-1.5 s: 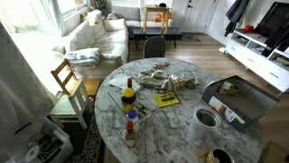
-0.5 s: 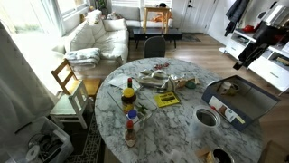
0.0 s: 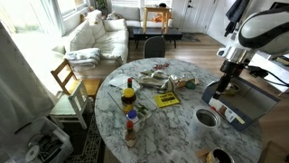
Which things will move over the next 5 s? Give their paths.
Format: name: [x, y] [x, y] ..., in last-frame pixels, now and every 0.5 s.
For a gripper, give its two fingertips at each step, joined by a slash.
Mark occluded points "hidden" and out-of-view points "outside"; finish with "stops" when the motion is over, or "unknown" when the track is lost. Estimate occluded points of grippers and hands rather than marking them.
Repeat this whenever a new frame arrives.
metal cup: [203, 121] [203, 121] [203, 121] [203, 121] [203, 121] [202, 120] [201, 118] [200, 114] [198, 109] [196, 105] [196, 104]
clear plastic tub: [203, 123] [203, 123] [203, 123] [203, 123] [203, 123] [203, 121] [202, 119] [201, 114] [198, 109] [196, 104] [196, 103]
gripper: [217, 93]/[216, 98] [218, 108]/[222, 114] [217, 107]/[220, 112] [214, 105]/[216, 110] [210, 103]/[211, 109] [209, 105]/[209, 110] [207, 106]/[207, 107] [204, 101]/[204, 102] [201, 95]/[201, 96] [198, 94]/[198, 94] [199, 92]/[199, 93]

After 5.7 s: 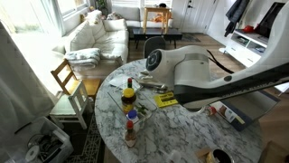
metal cup: [197, 101] [197, 100] [196, 100] [196, 102] [197, 103] [201, 105] [203, 103] [203, 100] [203, 96] stops
clear plastic tub: [198, 101] [198, 100] [197, 100] [197, 101] [198, 102] [202, 103] [204, 101] [205, 98] [205, 94] stops
gripper: [192, 91]/[192, 92] [190, 92]/[190, 93] [187, 93]/[187, 94] [189, 94]/[189, 95] [186, 99]/[187, 100] [190, 101]/[191, 101] [192, 99]/[193, 99] [194, 95]/[195, 95] [194, 90]/[194, 91] stops

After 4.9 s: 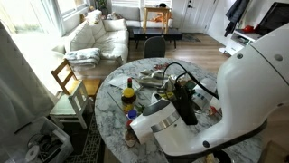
metal cup: [201, 96] [201, 98] [197, 100] [193, 101] [191, 102] [192, 103] [195, 103] [195, 105] [195, 105] hidden hidden
clear plastic tub: [204, 92] [204, 94] [202, 97] [200, 101] [199, 104] [199, 105] [200, 107] [200, 107] [200, 107] hidden hidden
gripper: [193, 90]/[193, 90] [193, 91]/[193, 92] [184, 97]/[185, 97] [187, 98]/[188, 99] [187, 95]/[189, 101] [186, 87]/[191, 102] [186, 92]/[189, 107] [188, 100]/[191, 110] [190, 104]/[191, 111] [189, 106]/[190, 110] [190, 106]/[191, 107]

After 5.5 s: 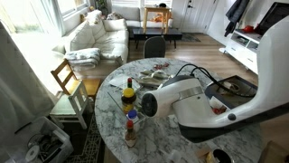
metal cup: hidden hidden [184, 106] [175, 106] [165, 108] [169, 111] [174, 112] [177, 115] [182, 117] [183, 121] [183, 121]
clear plastic tub: hidden hidden [195, 106] [192, 106] [193, 108] [197, 111] stops
gripper: [189, 100]/[189, 100] [183, 97]/[183, 98] [183, 97]/[183, 98] [177, 98]/[176, 98] [168, 98]/[168, 99] [172, 101]/[172, 102] [179, 104]/[179, 105] [182, 106]/[182, 106] [186, 107]/[186, 107] [187, 111]/[187, 112] [178, 95]/[179, 104]

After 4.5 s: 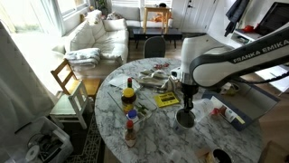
food pouch with green cap: [143, 115] [143, 115] [143, 115] [143, 115] [143, 115] [143, 115] [143, 115] [143, 114] [142, 110] [142, 106] [144, 97]
gripper: [186, 111]/[187, 112] [177, 94]/[177, 103] [158, 83]/[156, 98] [157, 85]/[153, 99] [151, 92]/[145, 104] [147, 100]/[141, 110] [146, 104]/[140, 113] [144, 105]/[139, 111] [142, 106]/[140, 109] [140, 101]/[138, 103] [144, 85]/[142, 87]

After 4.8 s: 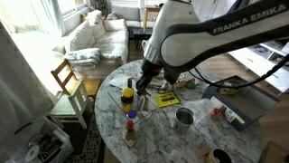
food pouch with green cap: [141, 103] [152, 92] [177, 101] [192, 110] [192, 109] [187, 109] [185, 112] [184, 116] [184, 119] [184, 118] [185, 116]
gripper: [142, 92]/[140, 94] [153, 79]/[151, 81] [180, 88]/[179, 91] [195, 99]/[193, 102] [193, 97]/[191, 100] [188, 98]/[187, 101] [187, 100]/[185, 103] [185, 106]/[183, 108] [184, 112]/[182, 114] [184, 107]/[179, 113] [187, 90]/[178, 100]

